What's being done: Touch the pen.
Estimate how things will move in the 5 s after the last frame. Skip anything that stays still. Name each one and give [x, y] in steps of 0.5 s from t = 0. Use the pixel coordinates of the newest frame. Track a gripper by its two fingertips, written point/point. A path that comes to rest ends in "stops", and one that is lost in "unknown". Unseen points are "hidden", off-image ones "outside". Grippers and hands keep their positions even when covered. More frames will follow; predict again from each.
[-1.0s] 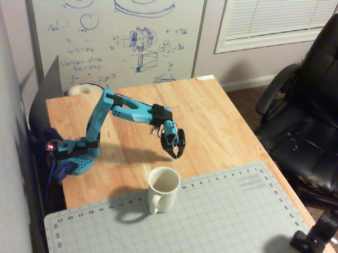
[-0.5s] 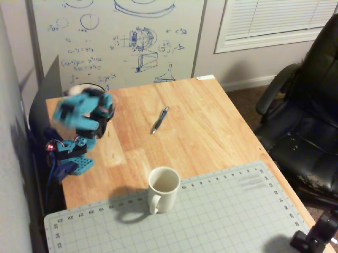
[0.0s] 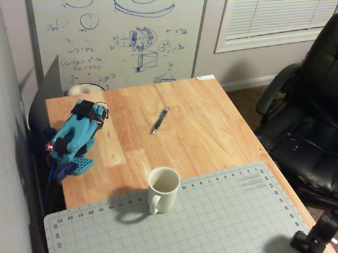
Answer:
robot gripper: [95, 134]/[97, 133] [94, 126]/[96, 126] [112, 105]/[115, 105] [128, 106]/[131, 106] [142, 114]/[145, 114] [157, 122]/[160, 122] [157, 124]/[160, 123] [157, 125]/[160, 125] [158, 122]/[161, 122] stops

